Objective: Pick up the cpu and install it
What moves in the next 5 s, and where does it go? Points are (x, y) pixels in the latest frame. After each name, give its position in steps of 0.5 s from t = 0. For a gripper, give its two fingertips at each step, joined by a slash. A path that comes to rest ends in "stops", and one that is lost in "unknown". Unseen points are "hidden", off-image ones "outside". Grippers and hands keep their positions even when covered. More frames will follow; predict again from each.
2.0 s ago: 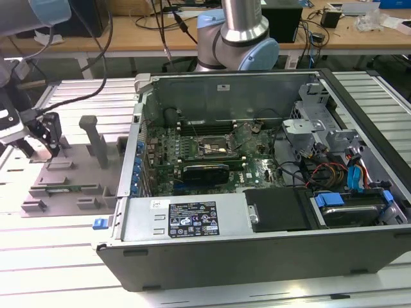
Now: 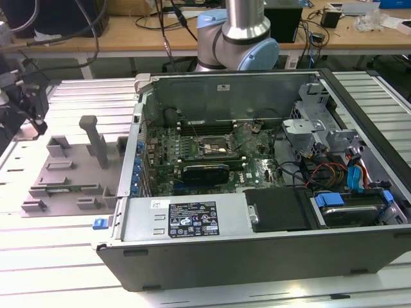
silver CPU chip: (27, 132) (22, 125) (18, 119) (14, 113) (11, 109) (8, 103) (5, 96) (2, 89) (0, 83) (0, 80) (0, 79)
gripper: (41, 130)/(17, 131) (37, 123)/(12, 124) (33, 116)/(8, 118) (30, 111)/(4, 112) (27, 106)/(1, 107) (22, 96)/outside (19, 92)/outside (15, 85)/outside (12, 79)/outside stops

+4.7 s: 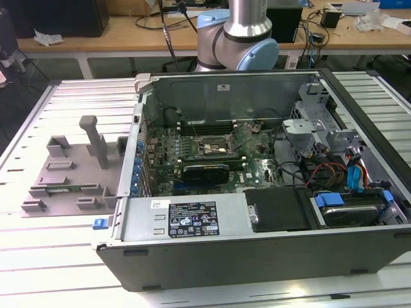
silver CPU chip: (0, 79) (1, 79) (6, 79) (13, 78) (22, 78) (30, 78) (38, 78) (47, 77) (55, 77) (63, 77) (71, 76)
gripper: (10, 77)/outside (14, 77)/outside (22, 76)/outside (32, 76)/(3, 78) (42, 76)/(13, 77) (50, 76)/(22, 77) (57, 76)/(29, 77) (66, 76)/(38, 77) (73, 76)/(45, 77) (81, 76)/(53, 77) (89, 76)/(61, 77)

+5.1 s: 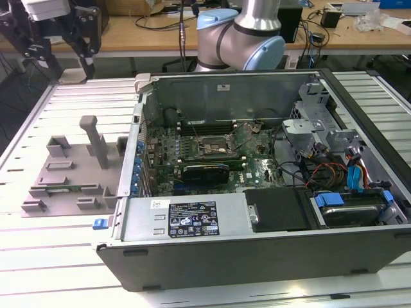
silver CPU chip: (73, 76) (81, 76) (90, 76) (100, 76) (110, 75) (120, 75) (131, 75) (142, 76) (151, 77) (158, 80) (162, 84)
gripper: (91, 76)/(63, 77) (100, 75)/(72, 77) (109, 75)/(81, 77) (118, 75)/(90, 76) (128, 75)/(101, 76) (139, 75)/(112, 76) (148, 75)/(121, 76) (160, 76)/(133, 77) (167, 79)/(141, 80) (173, 82)/(147, 83) (178, 86)/(152, 87)

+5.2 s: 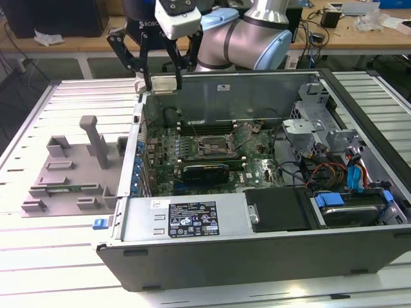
silver CPU chip: (164, 85) (167, 90) (171, 96) (175, 101) (180, 103) (185, 103) (191, 105) (197, 107) (203, 110) (209, 114) (215, 117)
gripper: (179, 88)/(153, 89) (182, 93)/(157, 94) (185, 99)/(160, 100) (190, 103)/(166, 104) (194, 105)/(170, 106) (199, 105)/(175, 107) (205, 106)/(181, 108) (210, 110)/(187, 111) (216, 113)/(193, 114) (223, 116)/(200, 117) (228, 119)/(205, 120)

